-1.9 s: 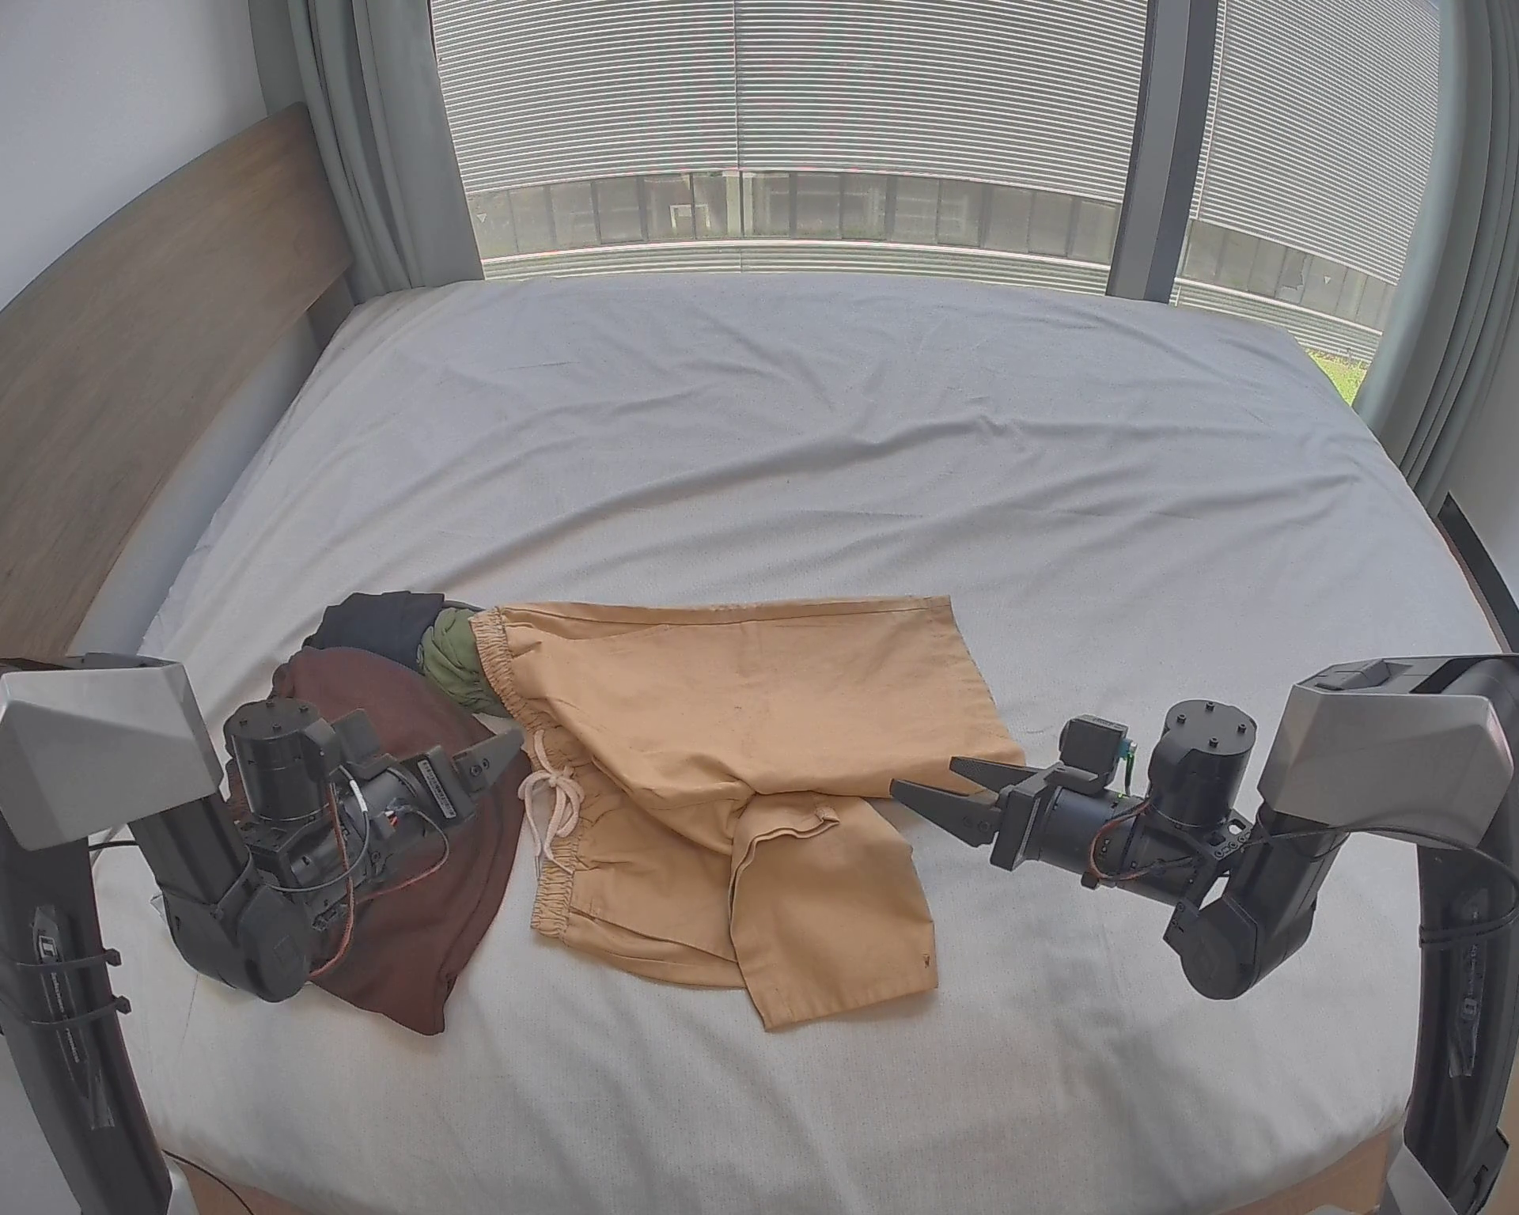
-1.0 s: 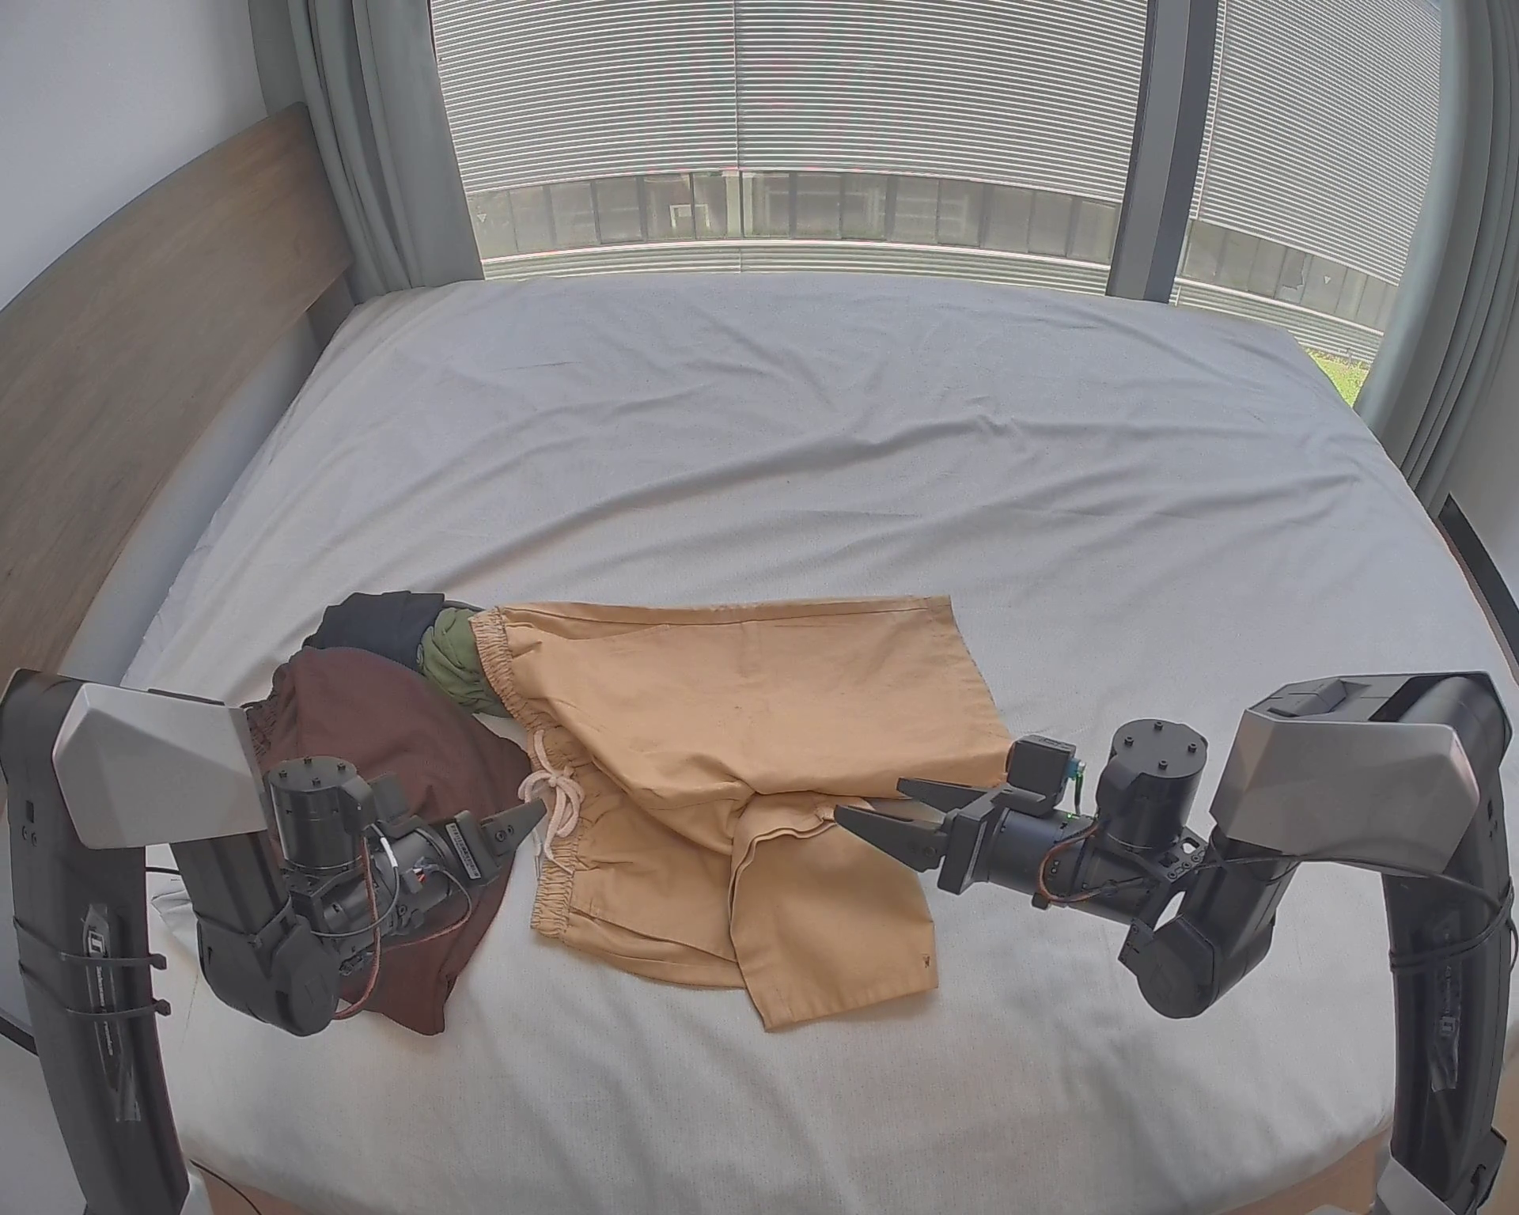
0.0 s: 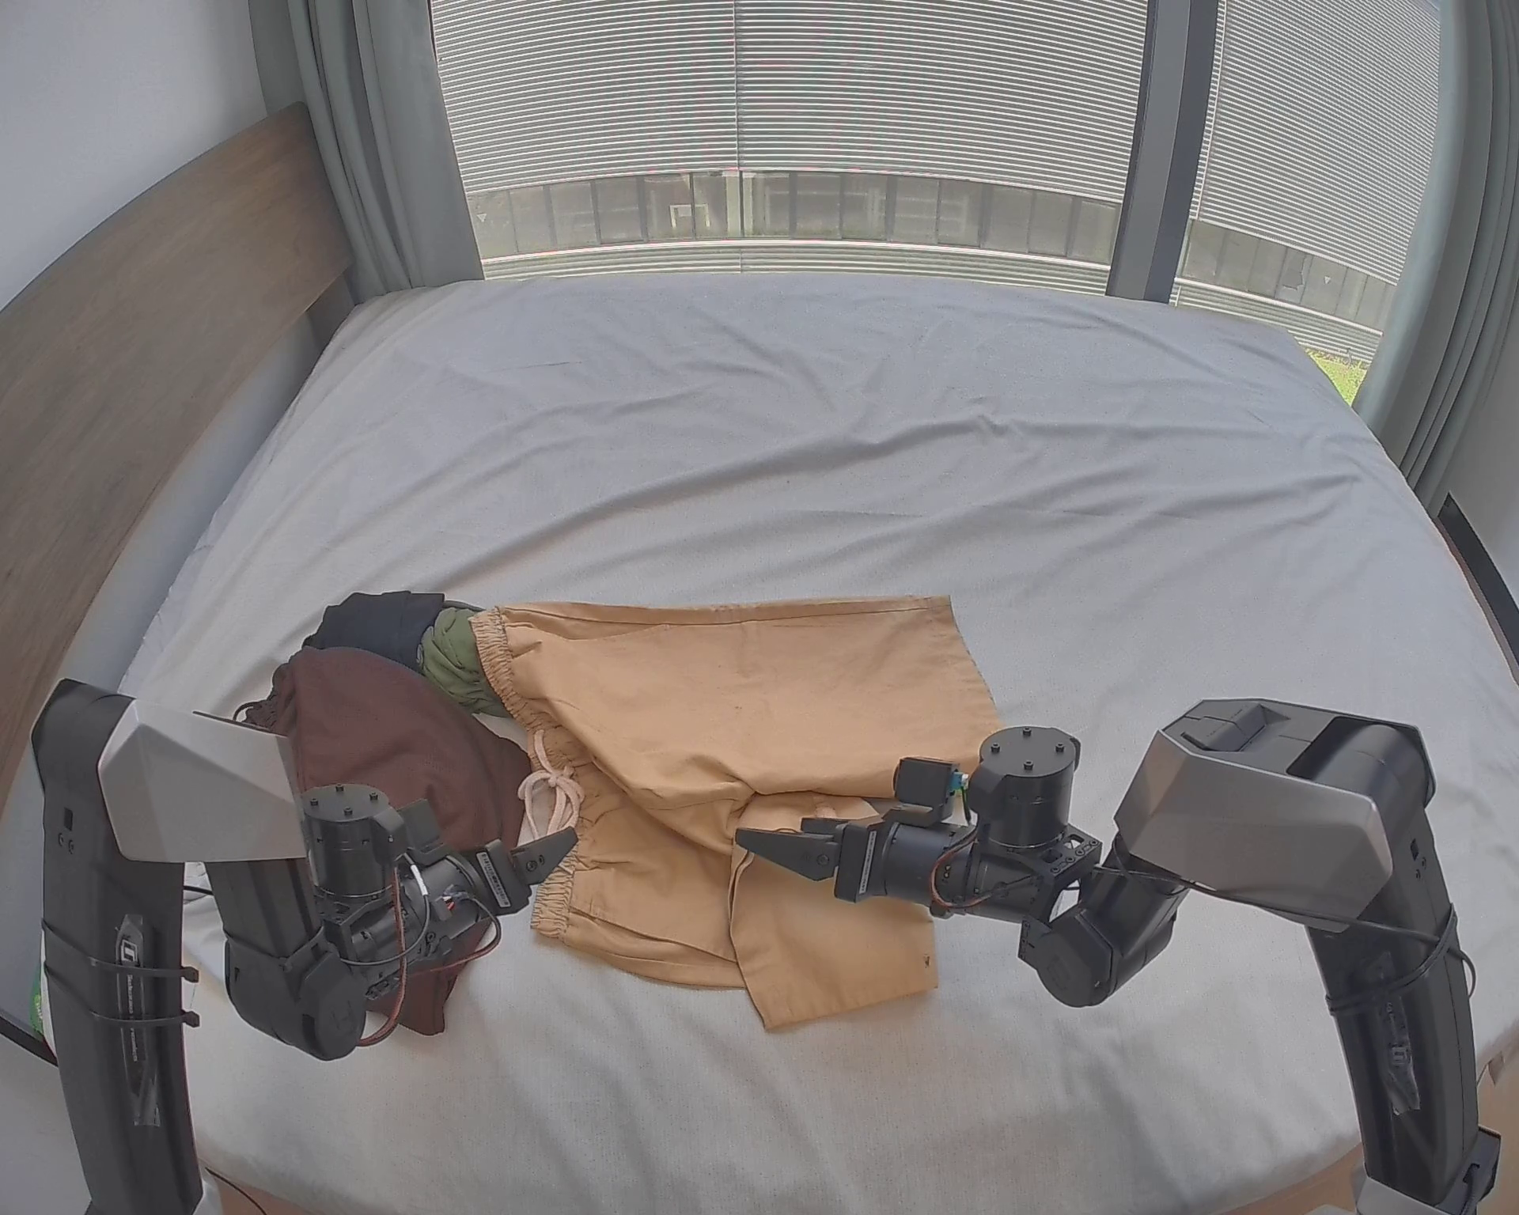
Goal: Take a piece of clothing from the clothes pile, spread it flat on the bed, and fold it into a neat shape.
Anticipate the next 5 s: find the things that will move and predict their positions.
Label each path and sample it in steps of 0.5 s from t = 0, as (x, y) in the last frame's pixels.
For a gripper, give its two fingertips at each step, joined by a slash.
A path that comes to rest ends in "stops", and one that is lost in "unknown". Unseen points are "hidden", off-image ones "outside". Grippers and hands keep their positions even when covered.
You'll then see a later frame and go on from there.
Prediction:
robot's right gripper: (742, 827)/(807, 816) (731, 867)/(797, 853) (707, 851)/(772, 841) (715, 841)/(754, 837) (752, 840)/(755, 839) (867, 787)/(870, 787) (972, 757)/(974, 758) (987, 797)/(989, 798) (926, 870)/(981, 876) (892, 956)/(953, 954) (878, 962)/(938, 957)

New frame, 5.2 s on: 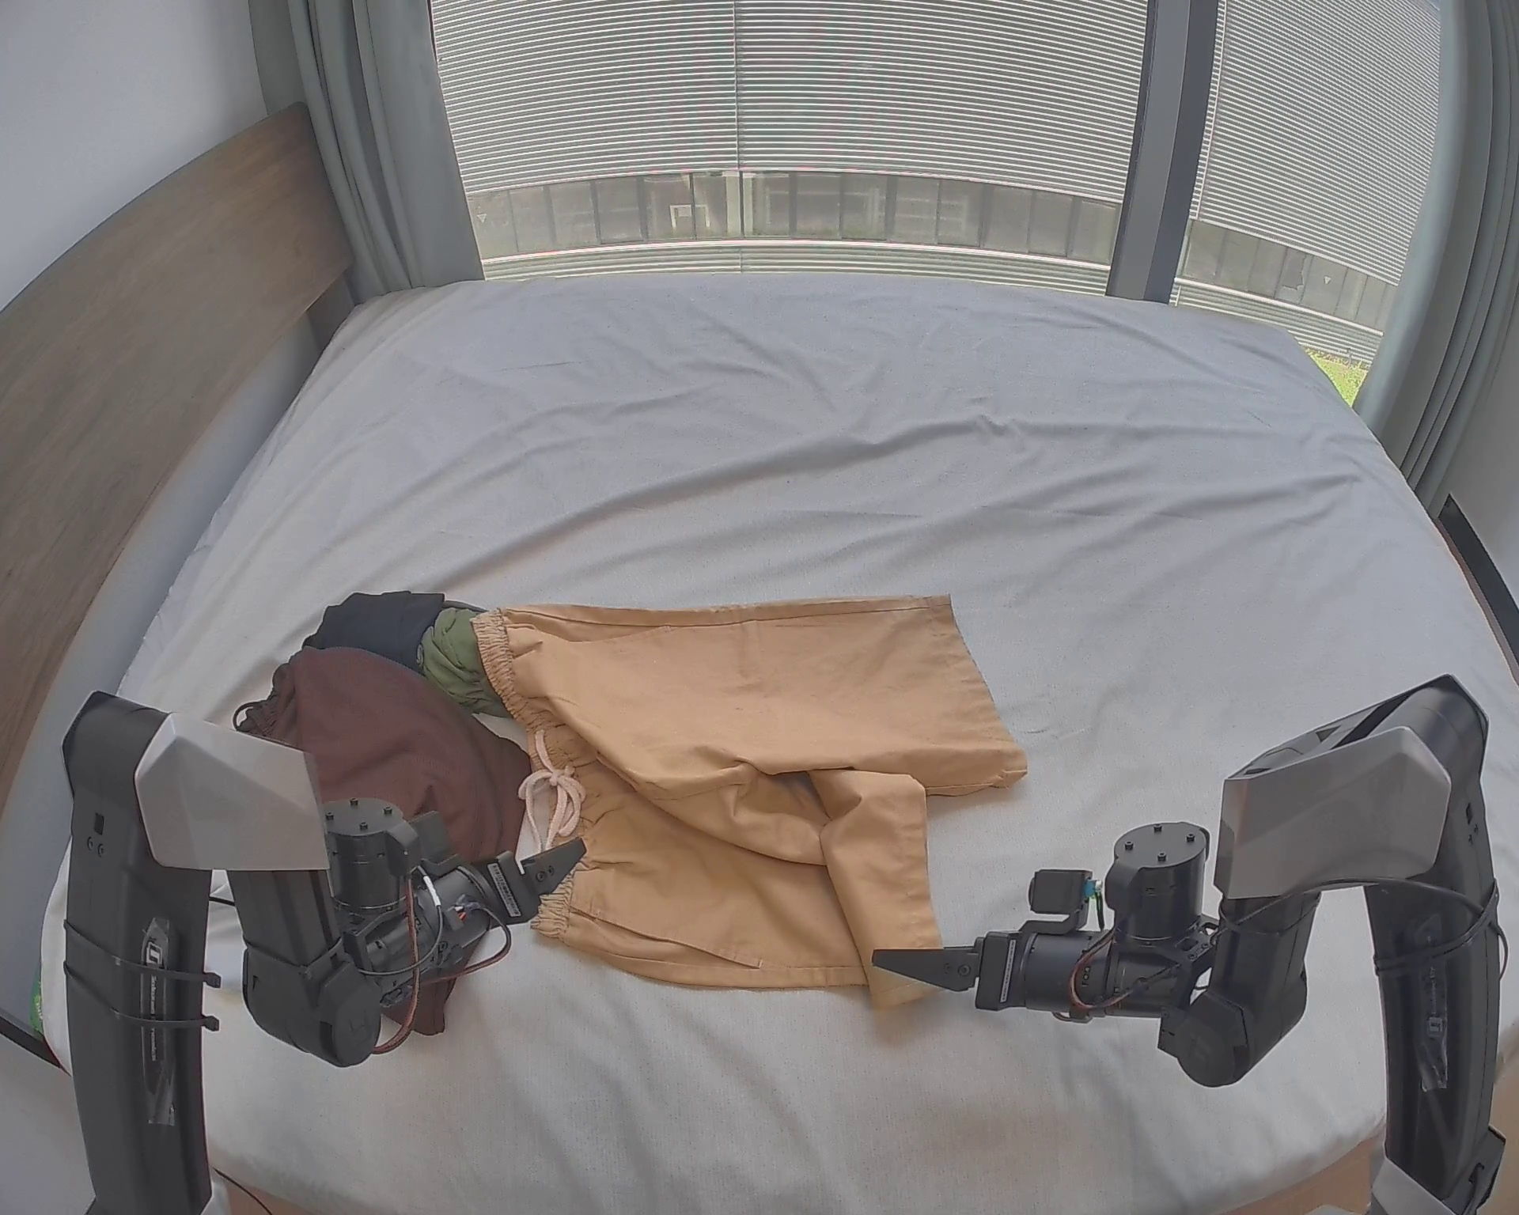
tan drawstring shorts: (750, 785) (750, 785) (750, 785) (756, 787) (767, 792) (770, 795) (772, 797) (774, 800) (774, 802) (777, 827) (781, 853)
robot's left gripper: (501, 859)/(579, 843) (501, 857)/(579, 841) (501, 858)/(580, 842) (505, 863)/(583, 847) (512, 869)/(592, 855) (521, 885)/(602, 872) (533, 898)/(610, 879) (536, 905)/(611, 886) (563, 914)/(569, 913) (508, 951)/(514, 950) (485, 983)/(491, 982)
robot's right gripper: (877, 951)/(937, 947) (871, 916)/(926, 917) (852, 891)/(901, 896) (912, 861)/(915, 862) (997, 855)/(1000, 856) (1075, 897)/(1077, 898) (1077, 897)/(1079, 898) (1074, 909)/(1077, 909) (1075, 914)/(1077, 914) (1080, 950)/(1082, 950) (1081, 980)/(1083, 980)

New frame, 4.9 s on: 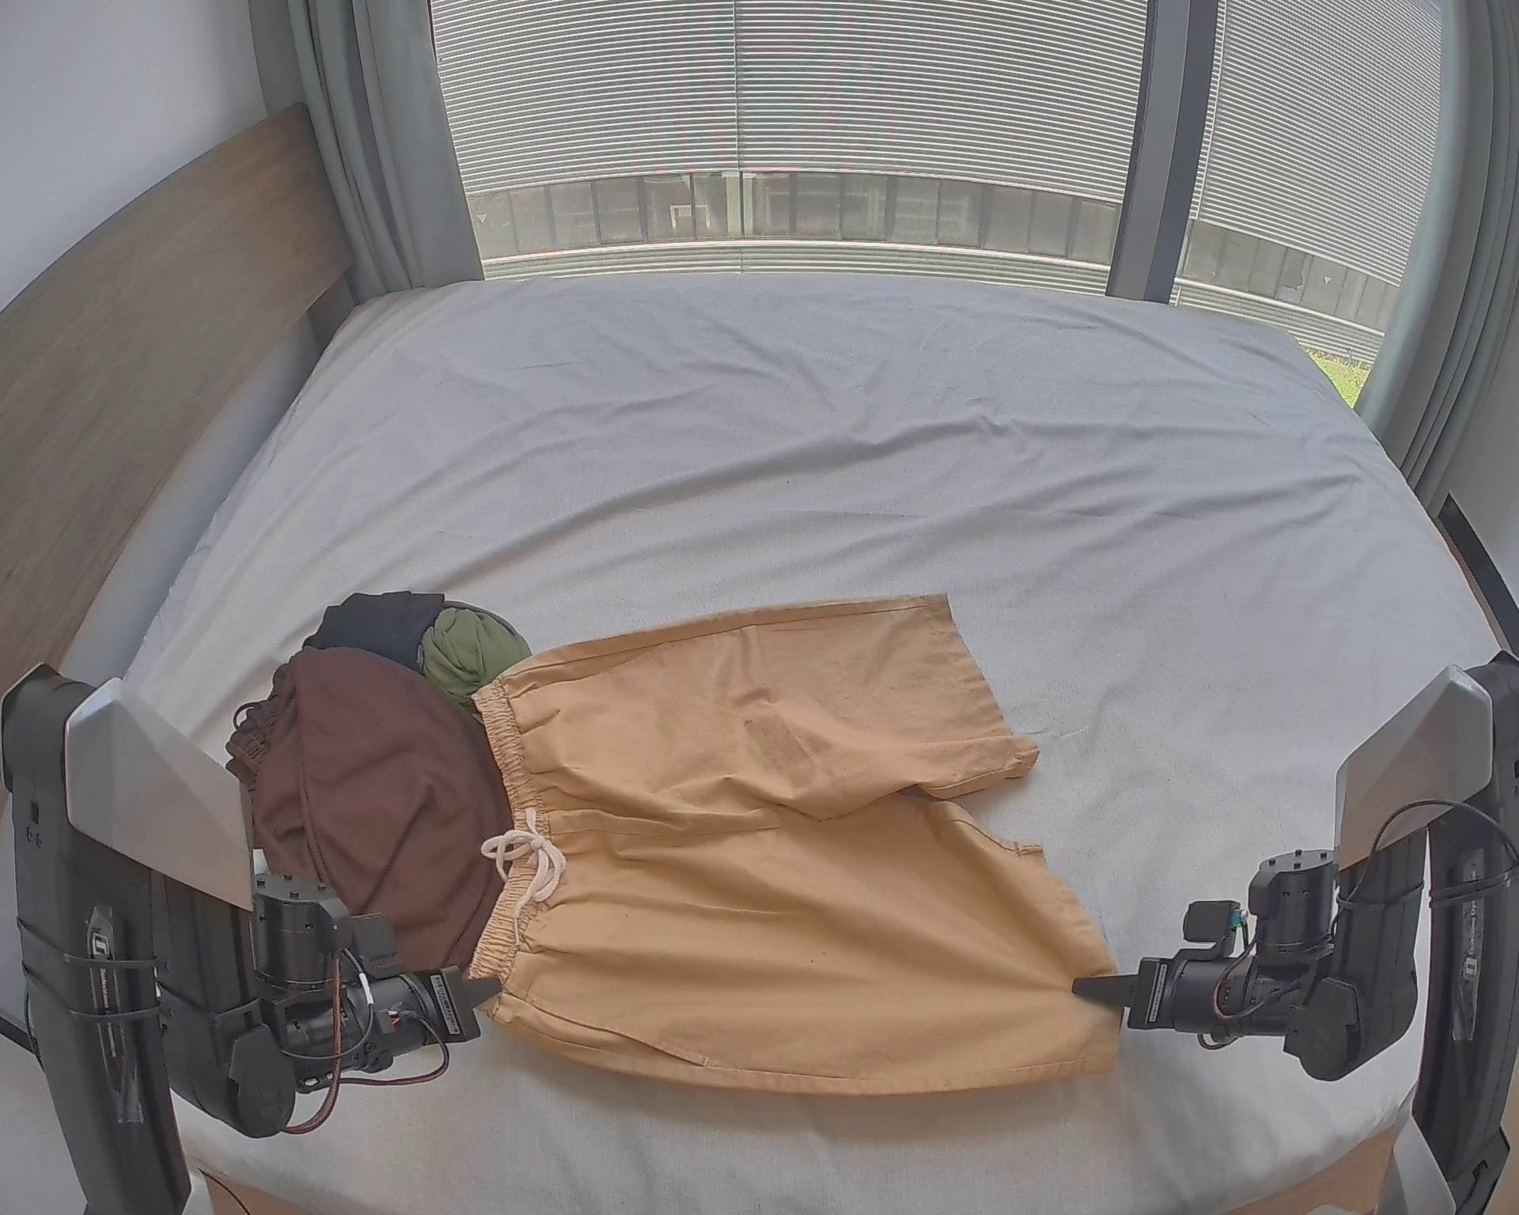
robot's left gripper: (486, 981)/(492, 980) (454, 981)/(525, 971) (459, 904)/(537, 888) (464, 906)/(542, 889) (469, 914)/(547, 897) (472, 921)/(550, 905) (471, 919)/(549, 903) (463, 954)/(543, 937) (467, 1011)/(550, 997) (478, 1009)/(541, 998) (502, 999)/(508, 998)
robot's right gripper: (1081, 979)/(1083, 980) (1055, 965)/(1105, 966) (1034, 852)/(1081, 874) (1009, 838)/(1055, 859) (1024, 856)/(1026, 857) (1065, 814)/(1068, 815) (1076, 805)/(1078, 807) (1055, 804)/(1103, 820) (1056, 805)/(1106, 820) (1055, 806)/(1104, 822) (1055, 889)/(1109, 884)

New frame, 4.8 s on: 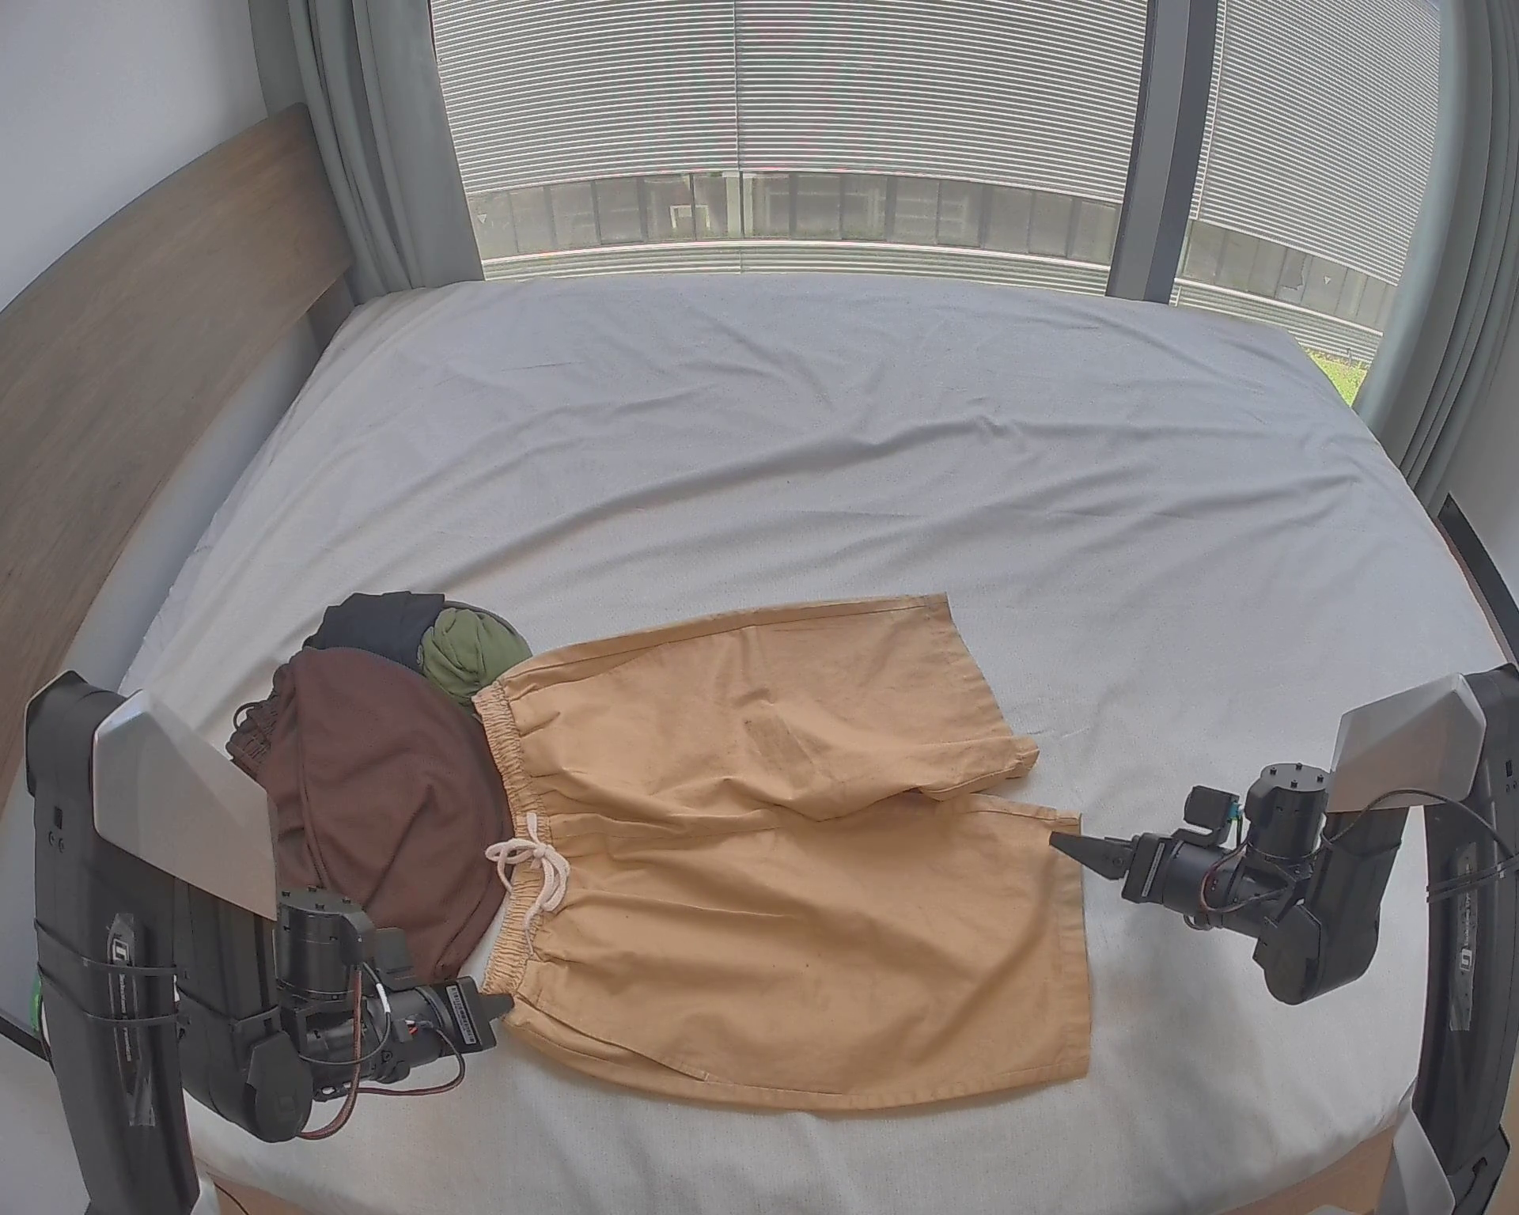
tan drawstring shorts: (786, 854) (786, 854) (786, 854) (786, 854) (786, 854) (786, 857) (786, 865) (787, 857) (788, 850) (786, 833) (781, 812)
robot's left gripper: (503, 1000)/(509, 999) (503, 995)/(509, 993) (504, 995)/(510, 994) (505, 994)/(511, 993) (505, 994)/(511, 993) (504, 1006)/(510, 1005) (494, 1044)/(501, 1044) (497, 1049)/(503, 1049) (510, 963)/(517, 962) (506, 908)/(512, 907) (504, 887)/(510, 886)
robot's right gripper: (1056, 831)/(1108, 836) (1050, 979)/(1106, 962) (1035, 1060)/(1093, 1037) (1024, 1072)/(1082, 1046) (1056, 1057)/(1060, 1055) (1062, 1063)/(1066, 1062) (1067, 1076)/(1070, 1074) (1072, 1077)/(1075, 1076) (1083, 1006)/(1086, 1004) (1082, 936)/(1085, 935) (1076, 861)/(1079, 860)

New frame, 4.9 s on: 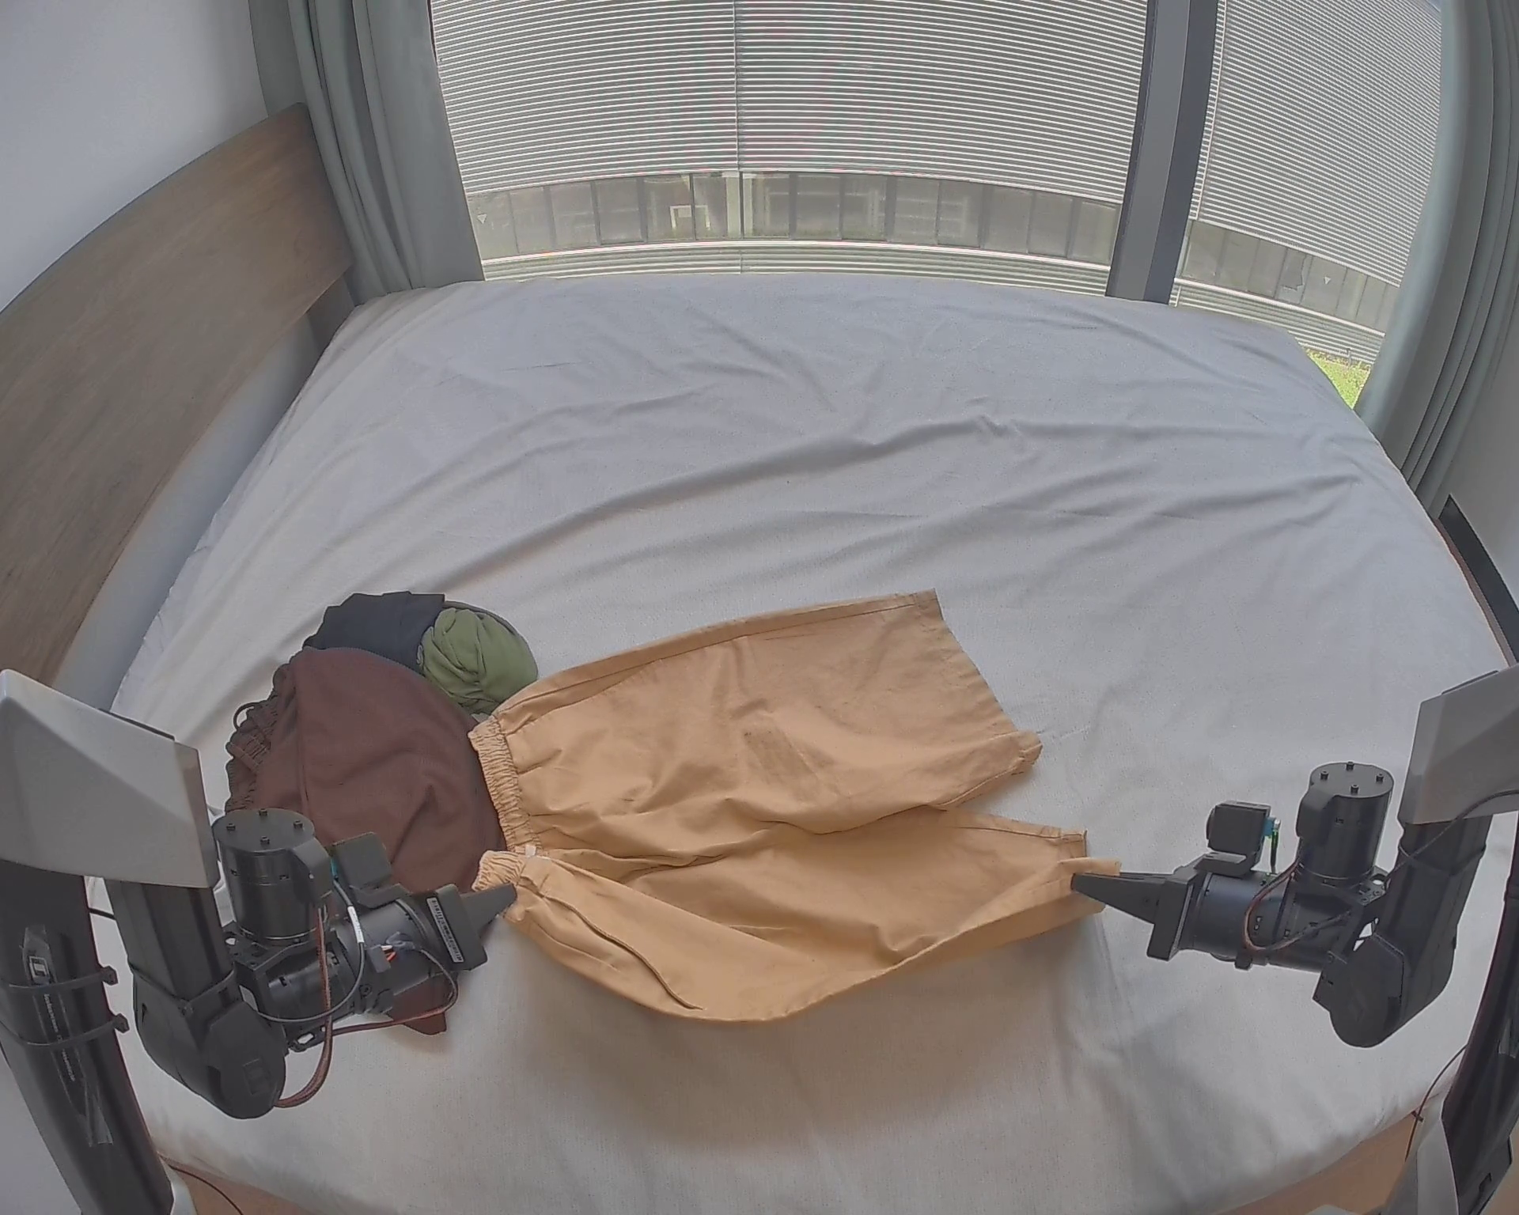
tan drawstring shorts: (781, 816) (779, 797) (780, 777) (783, 758) (781, 741) (777, 732) (770, 729) (767, 727) (764, 731) (760, 738) (755, 745)
robot's left gripper: (504, 891)/(510, 890) (497, 859)/(503, 857) (492, 817)/(498, 815) (487, 790)/(493, 786) (481, 770)/(486, 766) (470, 754)/(475, 749) (460, 744)/(465, 739) (454, 742)/(459, 738) (459, 742)/(464, 737) (465, 738)/(470, 734) (435, 742)/(486, 688)
robot's right gripper: (1077, 877)/(1081, 876) (1072, 813)/(1075, 812) (1062, 740)/(1065, 741) (1050, 658)/(1053, 658) (1036, 596)/(1039, 598) (1013, 561)/(1016, 563) (993, 544)/(996, 545) (973, 540)/(976, 541) (968, 540)/(972, 541) (957, 547)/(961, 549) (931, 530)/(980, 545)

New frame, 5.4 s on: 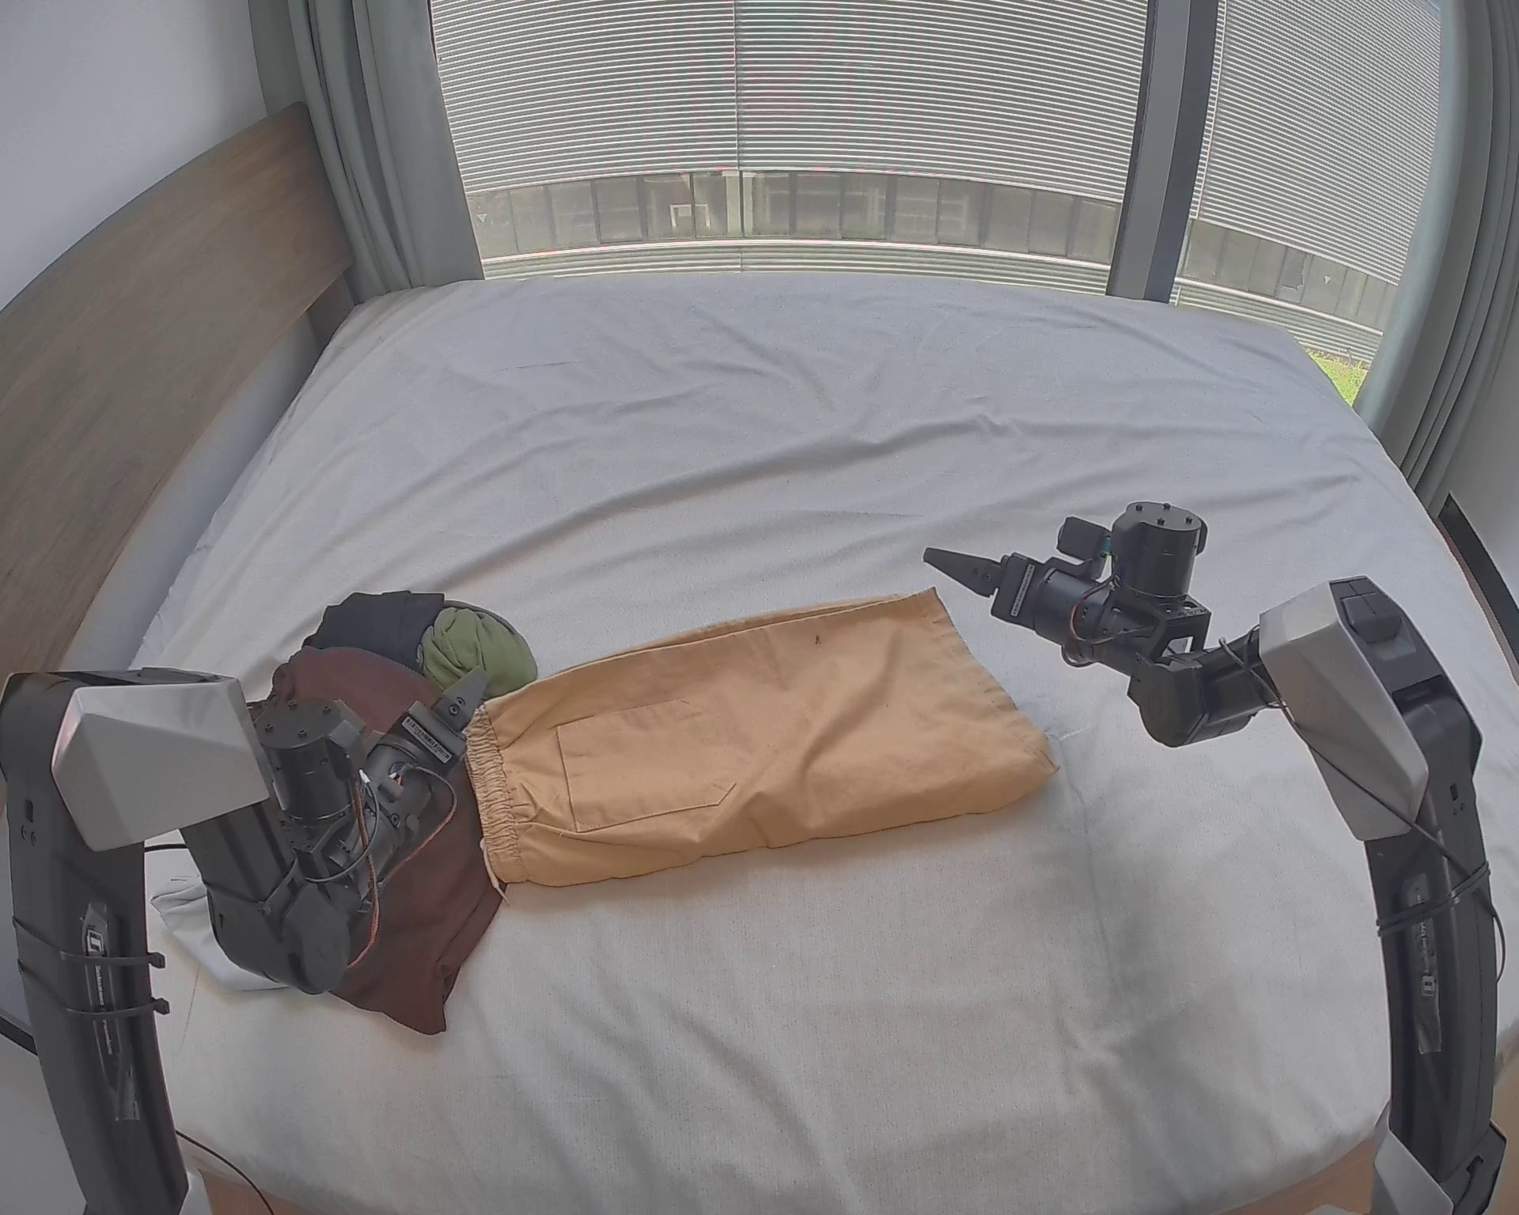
tan drawstring shorts: (755, 745) (755, 745) (755, 745) (755, 745) (755, 745) (755, 745) (755, 745) (755, 745) (760, 752) (788, 785) (840, 836)
robot's left gripper: (423, 737)/(480, 675) (449, 728)/(512, 666) (466, 715)/(544, 675) (467, 733)/(546, 695) (472, 741)/(551, 704) (472, 746)/(551, 708) (472, 749)/(550, 711) (474, 752)/(552, 714) (474, 751)/(552, 713) (470, 748)/(547, 709) (463, 746)/(538, 706)
robot's right gripper: (930, 550)/(987, 570) (959, 611)/(1014, 627) (985, 680)/(1039, 686) (970, 738)/(1026, 745) (951, 776)/(1009, 790) (921, 794)/(979, 810) (875, 767)/(931, 787) (857, 757)/(912, 778) (883, 785)/(886, 786) (906, 837)/(910, 838) (988, 902)/(993, 903)

